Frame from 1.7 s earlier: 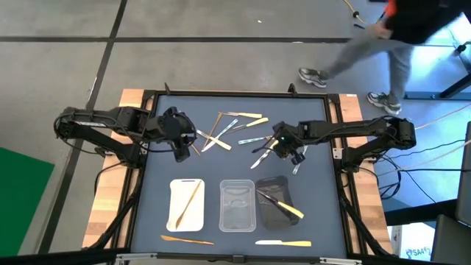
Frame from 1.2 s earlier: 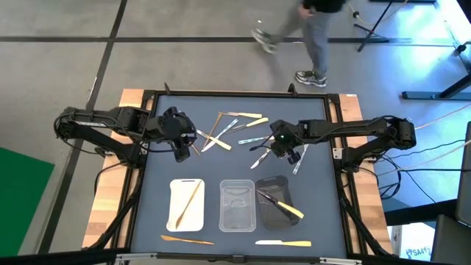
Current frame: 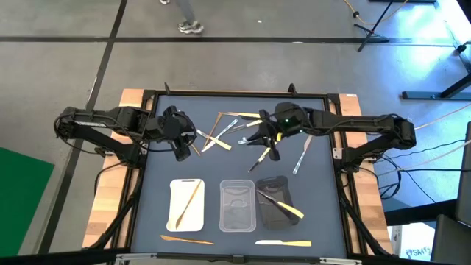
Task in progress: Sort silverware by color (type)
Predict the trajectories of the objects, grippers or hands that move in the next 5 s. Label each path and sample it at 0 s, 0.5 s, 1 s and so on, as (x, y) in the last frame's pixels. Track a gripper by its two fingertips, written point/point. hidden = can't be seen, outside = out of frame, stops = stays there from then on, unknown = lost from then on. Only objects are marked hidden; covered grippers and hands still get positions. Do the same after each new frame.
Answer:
knife with blue-white patterned handle: (255, 144) (249, 158) (244, 177) (242, 195) (243, 199) (243, 199) (243, 199) (237, 215) (235, 221) stops
robot's right gripper: (248, 143)/(248, 142) (245, 151)/(244, 150) (240, 172)/(240, 171) (235, 191)/(235, 191) (234, 192)/(234, 191) (234, 192)/(234, 191) (234, 192)/(234, 191) (235, 194)/(234, 188) (235, 194)/(234, 189) (241, 192)/(239, 186) (265, 176)/(264, 170)

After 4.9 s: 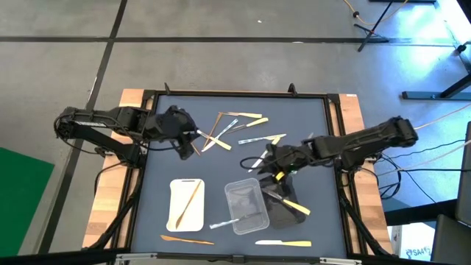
yellow-handled knife: (213, 140) (213, 140) (213, 140) (213, 140) (213, 140) (213, 140) (213, 140) (212, 142) (212, 144) (229, 145) (252, 153)
robot's left gripper: (199, 129)/(201, 134) (201, 121)/(205, 128) (214, 115)/(218, 123) (227, 129)/(228, 137) (227, 134)/(226, 142) (224, 140)/(222, 147) (222, 141)/(220, 148) (222, 144)/(221, 147) (223, 145)/(222, 148) (242, 143)/(241, 146) (267, 159)/(266, 162)
robot's right gripper: (261, 180)/(259, 174) (278, 161)/(278, 155) (280, 159)/(279, 153) (280, 159)/(279, 153) (280, 159)/(279, 153) (280, 160)/(279, 154) (280, 160)/(279, 154) (280, 160)/(279, 154) (280, 161)/(279, 155) (280, 164)/(280, 157) (290, 157)/(291, 151)

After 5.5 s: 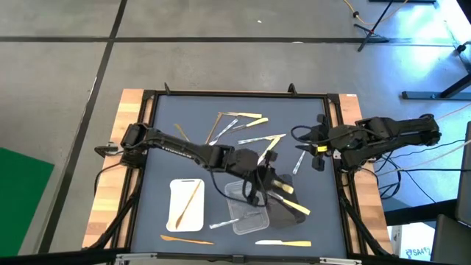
yellow-handled knife: (286, 202) (286, 202) (284, 199) (280, 195) stops
yellow-handled knife: (269, 180) (273, 191) (272, 192) (270, 191) (276, 196) stops
robot's left gripper: (286, 185)/(284, 189) (289, 198)/(288, 201) (284, 196)/(283, 200) (281, 195)/(279, 199) (281, 194)/(279, 199) (282, 190)/(279, 197) (273, 180)/(269, 188) (240, 152)/(239, 161) (213, 141)/(214, 149) stops
robot's right gripper: (296, 147)/(297, 141) (293, 149)/(294, 143) (293, 149)/(293, 143) (293, 149)/(293, 143) (293, 149)/(293, 143) (294, 149)/(294, 143) (294, 149)/(295, 143) (294, 150)/(295, 143) (299, 151)/(299, 141) (303, 152)/(302, 144) (301, 164)/(299, 157)

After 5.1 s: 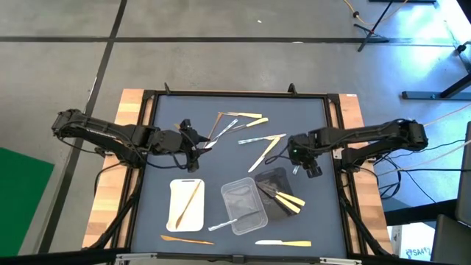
knife with blue-white patterned handle: (302, 154) (302, 154) (303, 154) (304, 155) (303, 155) (301, 154) (301, 154) hidden hidden hidden (249, 181)
robot's right gripper: (301, 165)/(299, 158) (302, 168)/(298, 161) (301, 169)/(297, 162) (302, 170)/(298, 163) (301, 170)/(299, 165) (299, 168)/(299, 167) (299, 166)/(298, 165) (289, 155)/(289, 154) (269, 141)/(269, 140) (253, 157)/(252, 156) (240, 177)/(240, 176)

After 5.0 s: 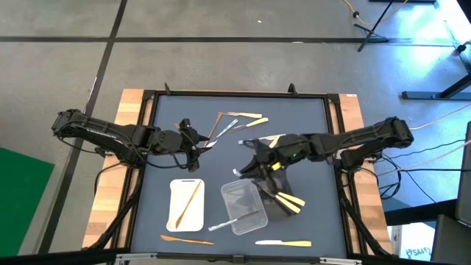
knife with blue-white patterned handle: (249, 181) (242, 202) (242, 201) (239, 195) (237, 195) stops
robot's left gripper: (210, 140)/(212, 147) (210, 140)/(212, 147) (210, 140)/(212, 147) (210, 140)/(212, 147) (210, 140)/(212, 147) (210, 140)/(212, 147) (210, 140)/(212, 147) (210, 140)/(212, 147) (209, 136)/(212, 143) (213, 123)/(217, 128) (221, 119)/(224, 124)
robot's right gripper: (240, 177)/(240, 176) (233, 196)/(233, 195) (230, 196)/(230, 195) (228, 187)/(228, 186) (229, 186)/(230, 185) (229, 188)/(230, 182) (229, 188)/(230, 182) (229, 188)/(230, 182) (234, 187)/(234, 181) (240, 178)/(240, 172) (258, 167)/(259, 160)

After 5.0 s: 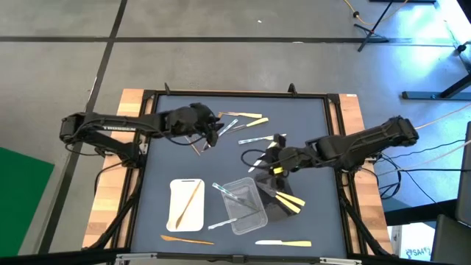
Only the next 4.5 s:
slim golden-brown knife: (213, 130) (213, 130) (213, 130) (213, 130) (212, 131) (213, 131) (215, 131) (217, 130) (225, 129) (233, 132)
robot's left gripper: (221, 119)/(224, 124) (219, 119)/(223, 123) (212, 130)/(216, 134) (209, 134)/(213, 138) (206, 137)/(211, 140) (207, 139)/(209, 141) (208, 140)/(208, 141) (208, 140)/(209, 141) (220, 138)/(220, 139) (235, 141)/(235, 141)
robot's right gripper: (258, 167)/(259, 160) (269, 147)/(270, 141) (268, 140)/(270, 134) (268, 141)/(270, 135) (269, 142)/(270, 135) (269, 142)/(270, 135) (269, 143)/(270, 137) (269, 143)/(270, 137) (269, 143)/(270, 137) (267, 144)/(267, 133)

